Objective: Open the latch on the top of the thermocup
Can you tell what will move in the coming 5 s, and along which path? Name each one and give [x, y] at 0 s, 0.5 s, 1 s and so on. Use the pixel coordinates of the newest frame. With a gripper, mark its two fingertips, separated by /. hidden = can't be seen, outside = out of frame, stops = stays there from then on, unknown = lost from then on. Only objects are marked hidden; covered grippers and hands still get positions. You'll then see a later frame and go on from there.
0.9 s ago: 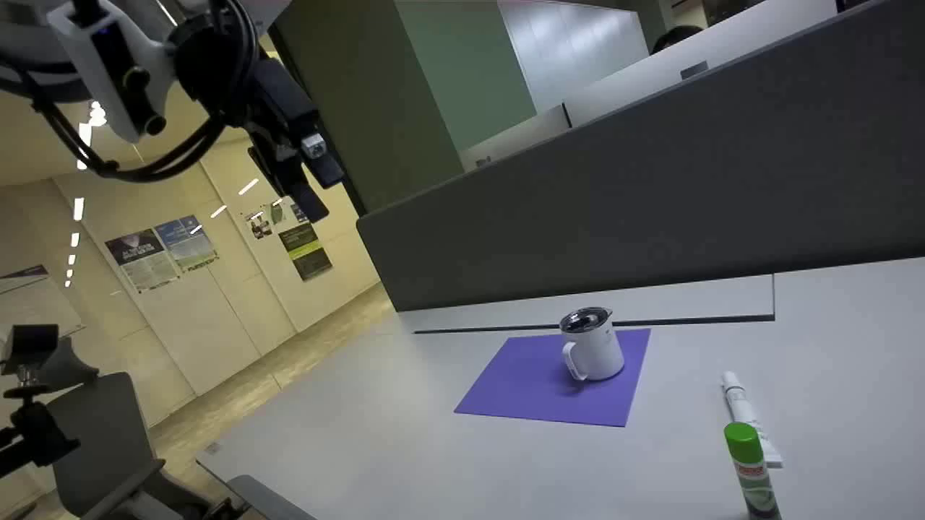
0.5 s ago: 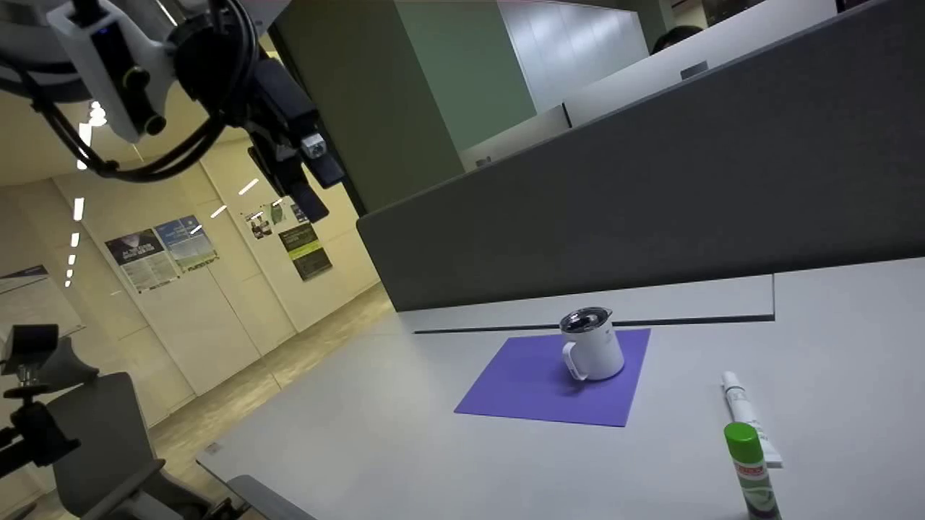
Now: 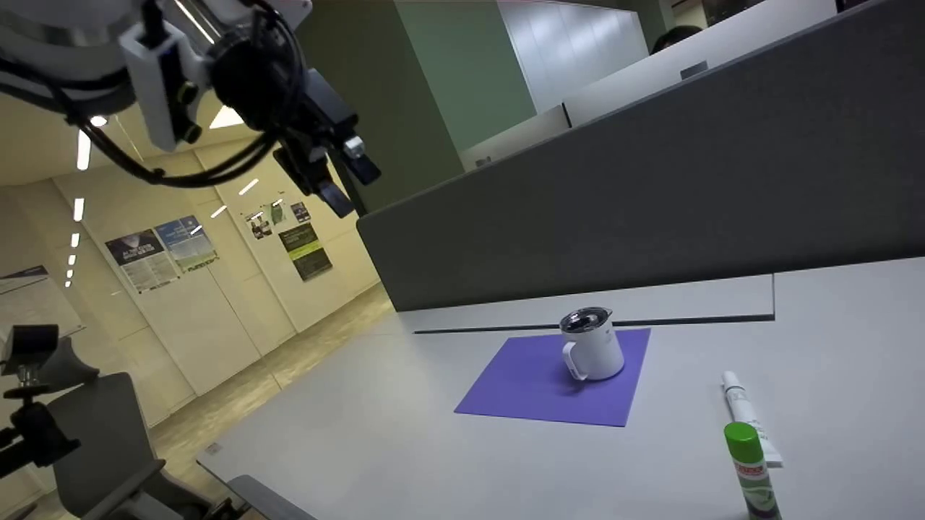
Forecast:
gripper: [372, 179]/[348, 210] [455, 233]/[414, 257] [490, 290]/[469, 302] [532, 311]/[531, 311] [533, 309]/[532, 309] [533, 309]/[532, 309] [533, 309]/[532, 309] [551, 306]/[550, 306] [582, 307]/[581, 307] [590, 314]/[590, 314] [584, 317]/[584, 317]

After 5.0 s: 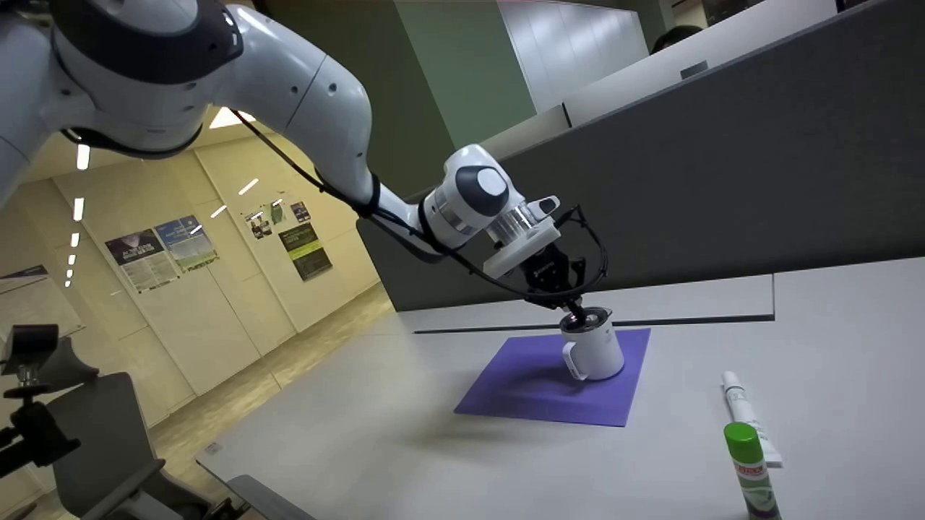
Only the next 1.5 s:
gripper: [584, 317]/[584, 317] [582, 317]/[582, 318] [570, 278]/[567, 279] [574, 254]/[546, 263]

